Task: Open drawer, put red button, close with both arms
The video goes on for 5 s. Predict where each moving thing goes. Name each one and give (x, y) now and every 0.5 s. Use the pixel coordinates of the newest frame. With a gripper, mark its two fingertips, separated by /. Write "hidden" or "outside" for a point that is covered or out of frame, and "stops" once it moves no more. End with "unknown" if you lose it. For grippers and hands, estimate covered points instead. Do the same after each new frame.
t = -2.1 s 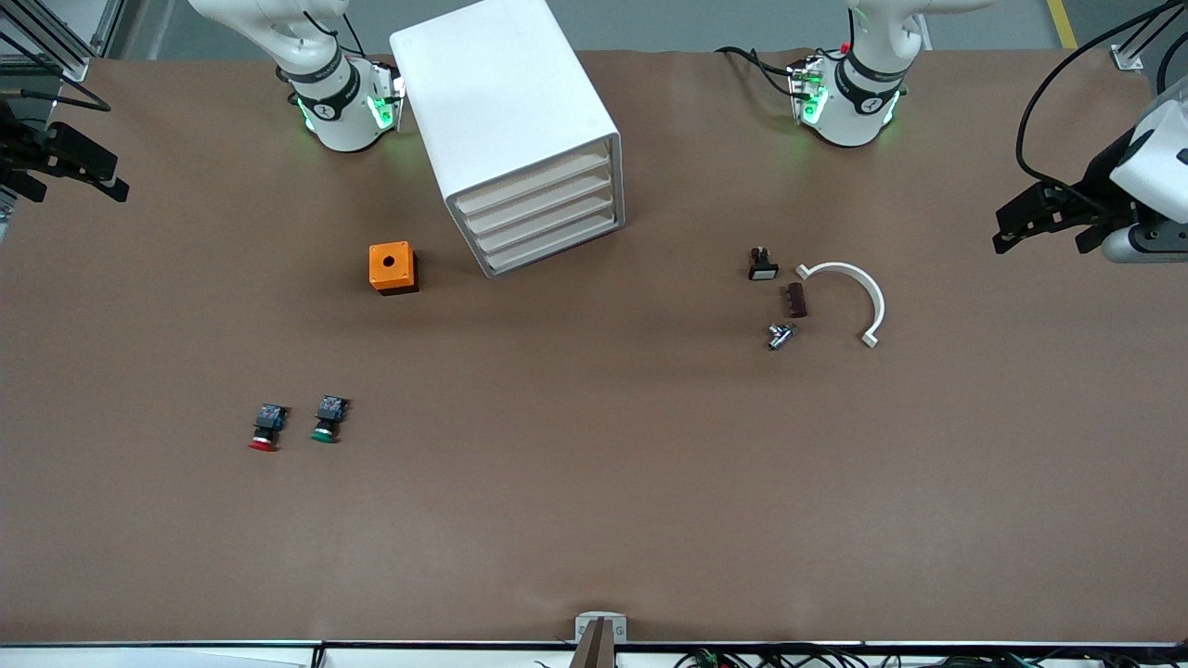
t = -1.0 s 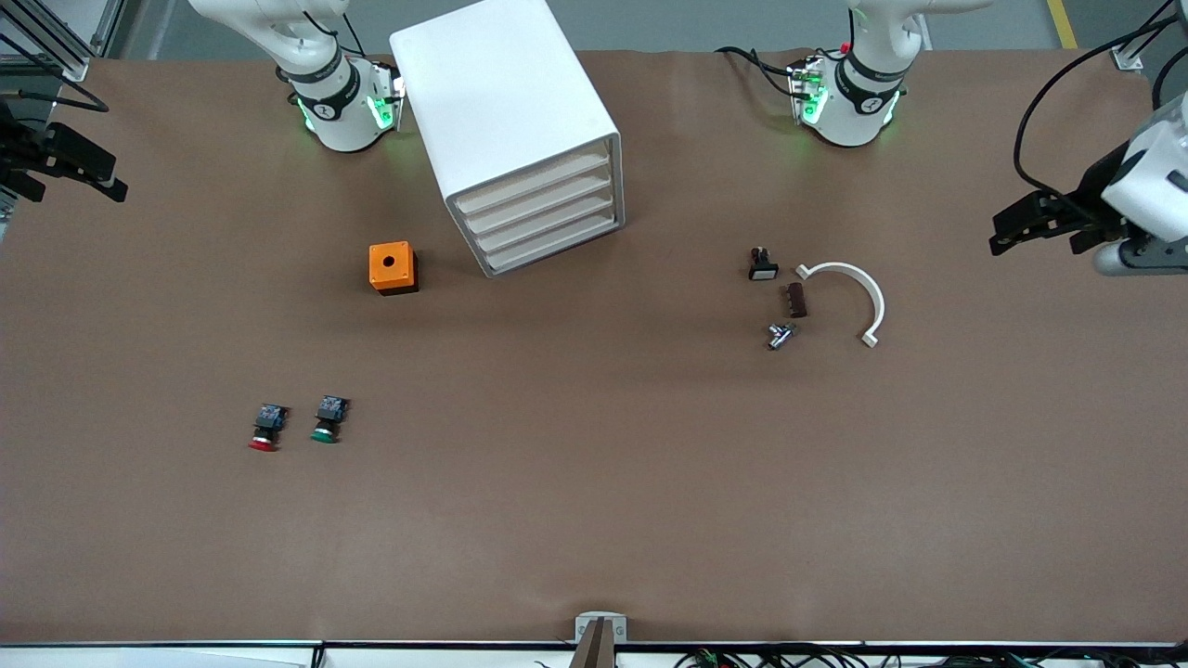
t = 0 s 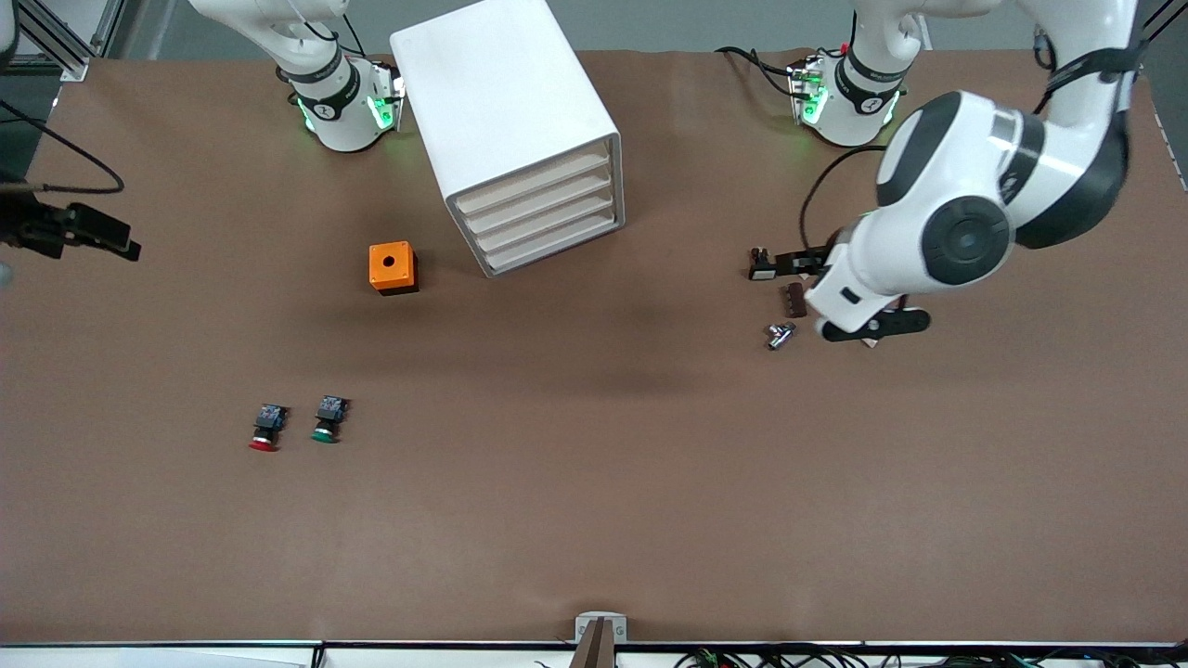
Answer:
red push button: (267, 427) (267, 427) (267, 427) (267, 427) (267, 427) (267, 427) (267, 427) (267, 427) (261, 419) (301, 379) (387, 328)
white cabinet drawer: (509, 122) (509, 122) (509, 122) (509, 122) (509, 122) (509, 122) (509, 122) (509, 122) (509, 122) (519, 146) (534, 182)
robot's left gripper: (788, 264)/(850, 255) (674, 250)/(721, 216) (624, 255)/(645, 208) (606, 254)/(610, 213) (589, 238)/(591, 212) (574, 225)/(577, 200) (562, 204)/(564, 182) (557, 186)/(558, 174) (556, 182)/(557, 174) (566, 199)/(566, 194) (582, 225)/(582, 220)
robot's right gripper: (65, 252)/(136, 254) (106, 317)/(171, 320) (151, 388)/(210, 391) (193, 419)/(245, 424) (236, 414)/(280, 424) (246, 415)/(290, 424) (250, 414)/(292, 422) (264, 416)/(284, 420) (259, 407)/(279, 413) (296, 358)/(315, 369) (401, 302)/(420, 317)

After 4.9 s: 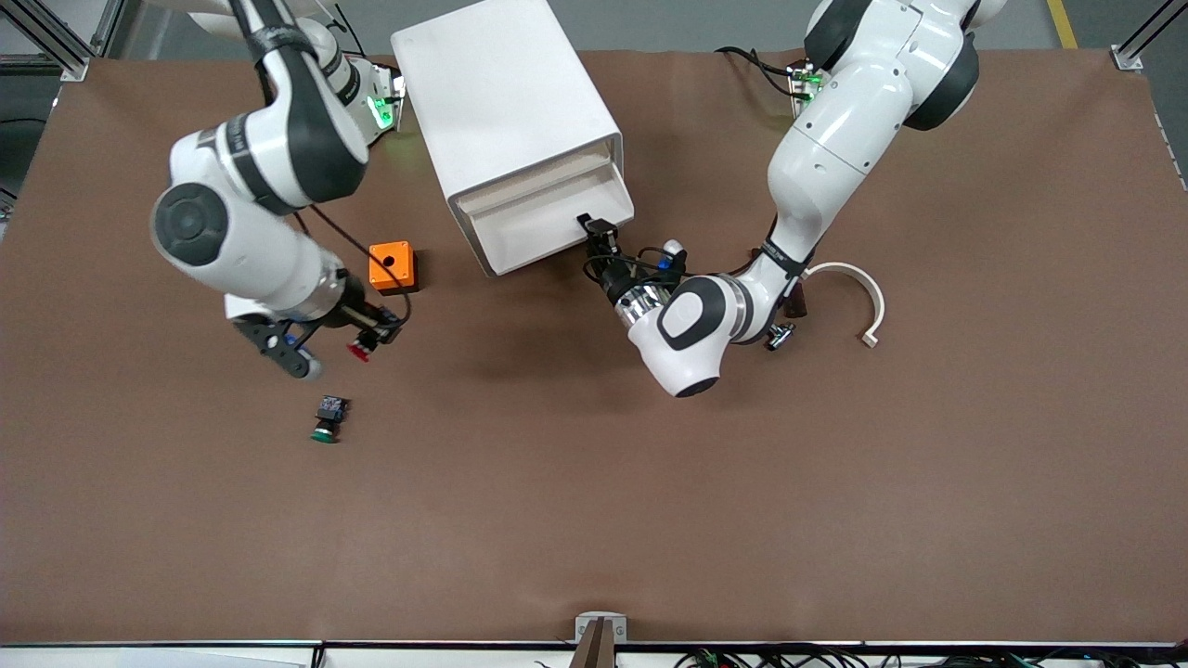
red push button: (369, 338) (438, 298) (507, 259) (565, 227) (566, 233) stops
white cabinet drawer: (533, 178) (539, 194) (546, 210) (551, 223) stops
robot's left gripper: (578, 218)/(578, 213) (596, 252)/(596, 247) (602, 265)/(602, 257) (600, 300)/(610, 262) (609, 321)/(634, 275) (626, 351)/(659, 307) (633, 372)/(670, 333) (656, 392)/(697, 359) (631, 379)/(678, 351) (601, 353)/(646, 325) (574, 327)/(620, 303)
robot's right gripper: (374, 316)/(393, 330) (471, 260)/(488, 276) (548, 223)/(563, 239) (568, 214)/(582, 230) (564, 217)/(589, 245) (507, 223)/(547, 261) (337, 261)/(394, 287) (148, 274)/(209, 284) (100, 273)/(168, 281) (76, 274)/(145, 278) (40, 263)/(115, 266)

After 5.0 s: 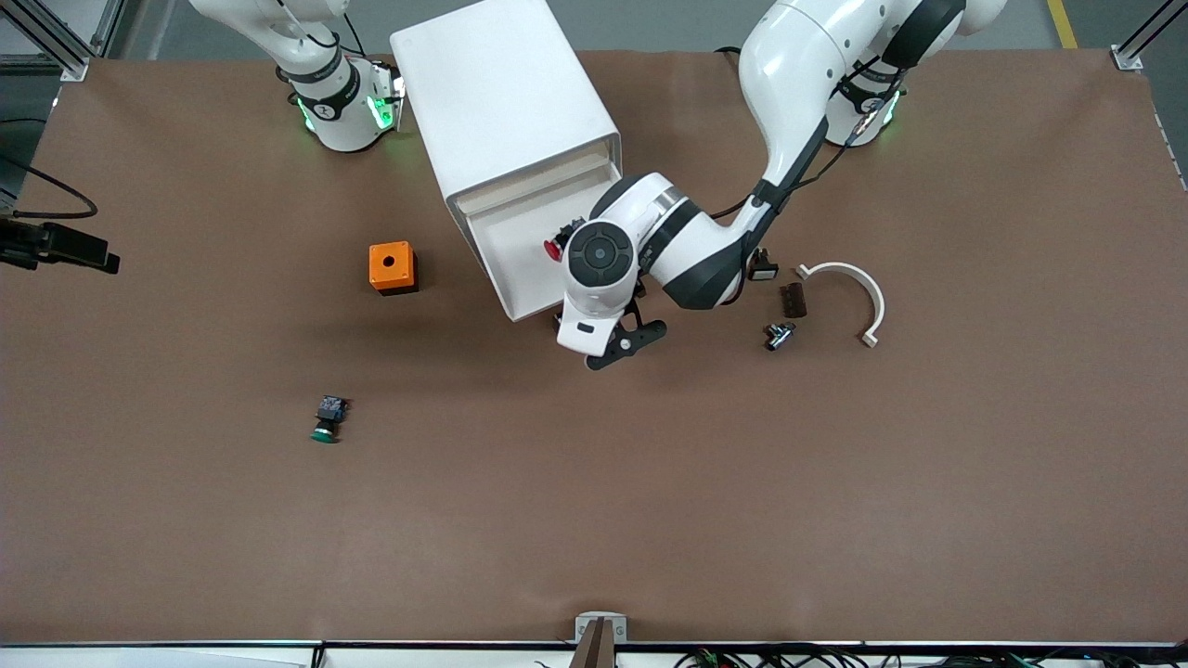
white cabinet drawer: (551, 223) (546, 213) (534, 187) (523, 161) (512, 133) (509, 122) stops
robot's left gripper: (574, 326)/(620, 302) (552, 304)/(600, 283) (534, 278)/(582, 260) (522, 255)/(570, 241) (516, 243)/(564, 229) (511, 233)/(559, 220) (509, 230)/(557, 217) (513, 242)/(561, 228) (555, 307)/(603, 283) (604, 333)/(653, 303) (719, 293)/(780, 269)
robot's right gripper: (40, 262)/(115, 265) (18, 238)/(94, 243) (16, 219)/(93, 222) (33, 195)/(109, 195) (43, 180)/(117, 181) stops

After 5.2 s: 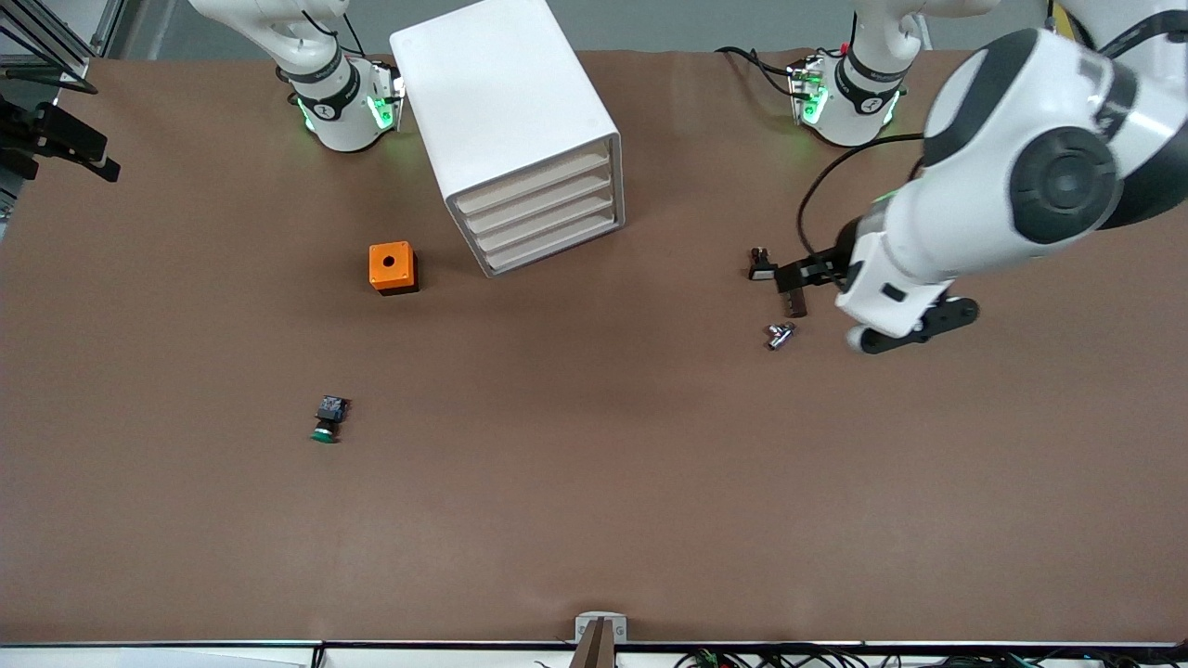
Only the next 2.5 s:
robot's left gripper: (779, 281)/(844, 261) (891, 254)/(959, 243) (947, 230)/(1013, 225) (977, 257)/(1044, 254) (1002, 269)/(1075, 265) (996, 268)/(1069, 265)

